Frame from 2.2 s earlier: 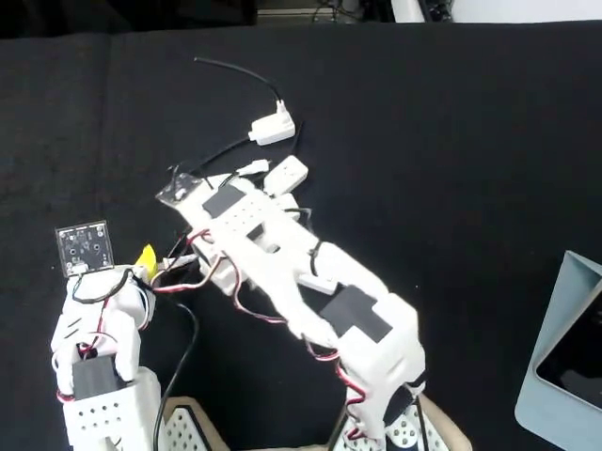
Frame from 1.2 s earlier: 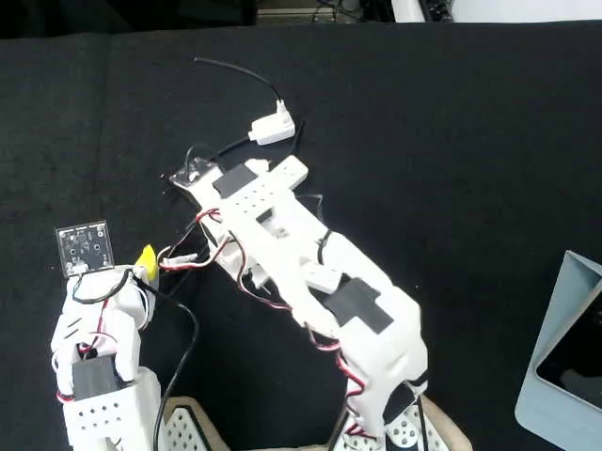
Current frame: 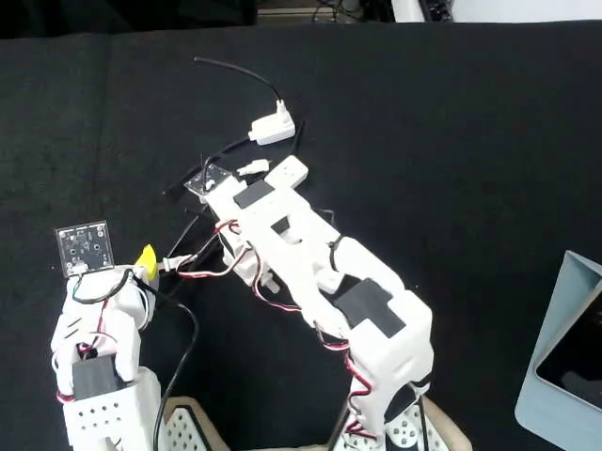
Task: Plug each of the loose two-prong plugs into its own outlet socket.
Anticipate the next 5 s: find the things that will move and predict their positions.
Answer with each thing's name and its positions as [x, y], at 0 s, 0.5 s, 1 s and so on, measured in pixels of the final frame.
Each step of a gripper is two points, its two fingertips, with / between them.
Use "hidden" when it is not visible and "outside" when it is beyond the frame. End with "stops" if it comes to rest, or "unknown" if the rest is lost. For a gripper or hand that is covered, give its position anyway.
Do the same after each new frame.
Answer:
white two-prong plug with black cord: hidden hidden [231, 224] [233, 230] hidden hidden hidden [226, 272] hidden hidden hidden
left gripper: [105, 256]/[149, 244] [101, 246]/[143, 233] [96, 236]/[137, 221] [97, 237]/[137, 221] [101, 242]/[140, 226] [103, 244]/[142, 229] [113, 238]/[152, 224] [128, 226]/[170, 215] [159, 224]/[200, 225] [195, 225]/[234, 241] [225, 231]/[249, 255]
right gripper: [241, 232]/[232, 246] [240, 224]/[230, 238] [239, 216]/[228, 229] [240, 222]/[229, 235] [244, 238]/[234, 250] [246, 244]/[236, 257] [243, 251]/[232, 263] [236, 259]/[225, 272] [246, 262]/[233, 273] [259, 263]/[245, 273] [318, 250]/[303, 256]

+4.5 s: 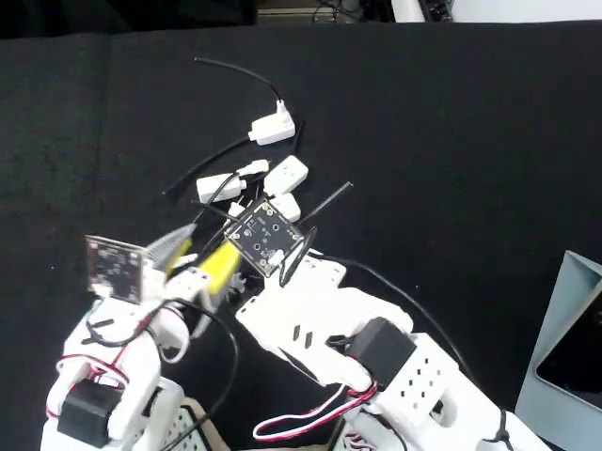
white socket with black cord: [321, 270] [321, 270] [321, 270] [321, 270] [323, 267] [327, 261] [293, 257] hidden hidden [233, 267] [233, 267]
left gripper: [195, 225]/[234, 241] [225, 231]/[249, 255] [256, 236]/[264, 270] [287, 242]/[279, 285] [295, 245]/[292, 277] [304, 246]/[303, 269] [291, 241]/[287, 269] [227, 242]/[243, 272] [196, 234]/[225, 260] [180, 227]/[217, 248] [184, 228]/[221, 250]
right gripper: [259, 263]/[245, 273] [318, 250]/[303, 256] [377, 237]/[361, 240] [436, 224]/[419, 223] [436, 224]/[419, 223] [436, 224]/[419, 223] [436, 224]/[419, 223] [436, 224]/[419, 223] [430, 224]/[412, 224] [423, 224]/[405, 225] [423, 225]/[405, 226]

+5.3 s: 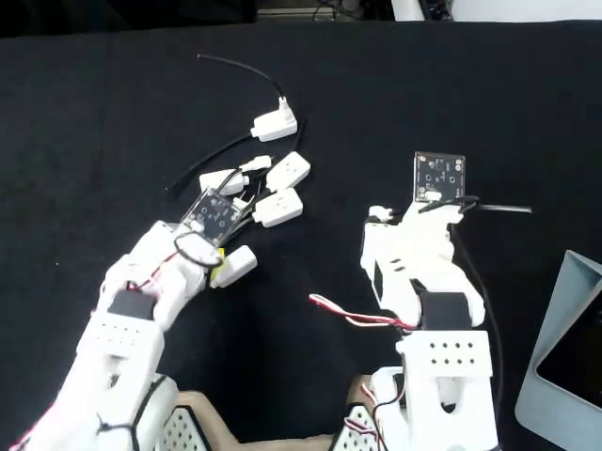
white socket with black cord: [233, 267] [249, 288] [250, 291] [250, 292] [250, 292] [245, 281] [229, 266] [226, 268] [225, 269] [225, 268] [233, 253]
left gripper: [186, 228]/[223, 252] [204, 255]/[238, 277] [187, 261]/[221, 281] [207, 269]/[235, 298] [235, 278]/[257, 313] [235, 269]/[253, 300] [214, 258]/[245, 281] [156, 267]/[200, 276] [122, 274]/[173, 274] stops
right gripper: [423, 225]/[405, 226] [416, 225]/[398, 227] [381, 224]/[364, 229] [371, 224]/[354, 228] [382, 224]/[365, 227] [384, 222]/[367, 225] [383, 221]/[366, 225] [305, 227]/[291, 235] [251, 242]/[239, 252] [248, 249]/[236, 259] [257, 235]/[245, 245]

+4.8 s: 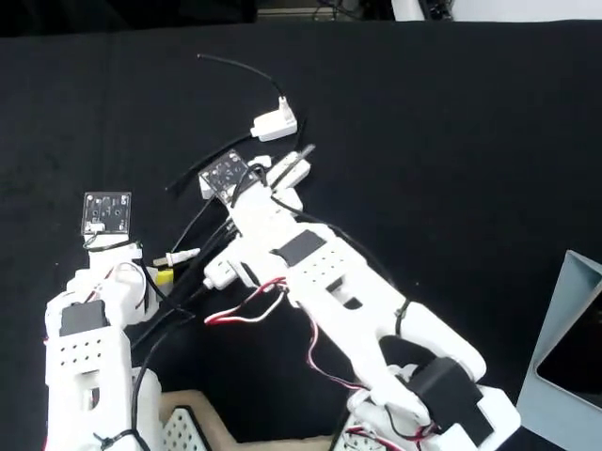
white socket with inserted plug: [275, 123] [275, 123] [275, 123] [275, 123] [274, 121] [269, 113] [264, 105] hidden [264, 105] stops
white socket with black cord: [225, 268] [245, 232] [265, 196] [285, 147] [294, 102] [291, 105] [294, 118] hidden [294, 118] stops
right gripper: [248, 249]/[236, 259] [271, 214]/[258, 223] [293, 179]/[279, 187] [316, 132]/[302, 138] [326, 93]/[311, 96] [322, 97]/[304, 98] [323, 104]/[298, 106] [285, 132]/[263, 148] [268, 152]/[250, 172] [262, 159]/[252, 174] [258, 153]/[251, 167]

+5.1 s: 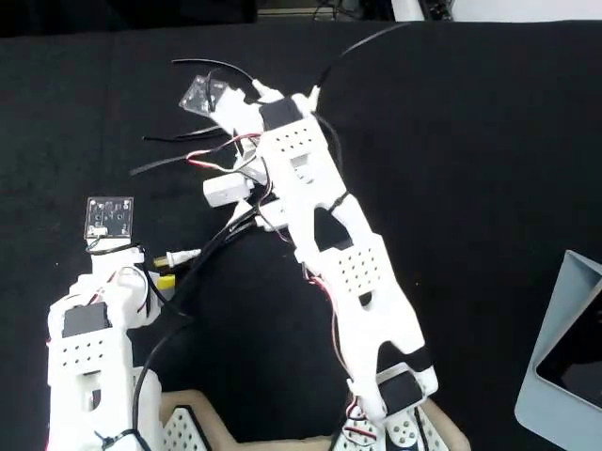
white two-prong plug with black cord: [252, 158] hidden hidden hidden hidden hidden [203, 224] hidden hidden hidden hidden
left gripper: [124, 281]/[175, 281] [124, 281]/[175, 281] [124, 281]/[175, 281] [123, 281]/[174, 281] [108, 241]/[161, 234] [117, 215]/[170, 206] [137, 200]/[190, 192] [138, 201]/[197, 190] [131, 203]/[190, 196] [133, 200]/[189, 195] [187, 192]/[233, 207]
right gripper: [258, 151]/[250, 165] [260, 126]/[251, 138] [262, 113]/[252, 124] [261, 157]/[249, 168] [249, 191]/[238, 202] [238, 210]/[226, 221] [229, 217]/[218, 228] [232, 218]/[221, 229] [257, 204]/[245, 215] [345, 182]/[331, 188] [380, 174]/[365, 178]

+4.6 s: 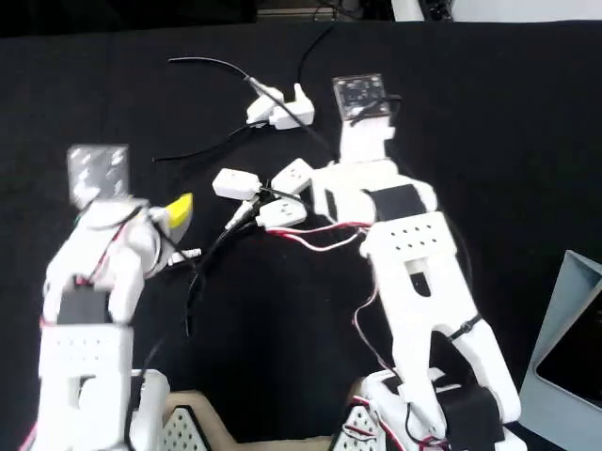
white socket with black cord: [237, 184] [237, 184] [237, 184] [237, 184] [237, 187] [229, 200] [220, 203] [216, 205] [217, 205] [221, 197] [221, 191]
white two-prong plug with black cord: [240, 213] hidden [240, 213] [240, 213] [240, 214] [232, 226] [225, 231] stops
left gripper: [136, 199]/[191, 195] [200, 191]/[243, 210] [202, 160]/[246, 173] [204, 141]/[250, 144] [221, 158]/[262, 161] [214, 179]/[246, 184] [186, 175]/[208, 181] [187, 179]/[205, 198] [202, 187]/[209, 221] [215, 184]/[217, 219] [218, 179]/[220, 210]
right gripper: [362, 179]/[347, 184] [384, 173]/[369, 176] [391, 171]/[376, 174] stops

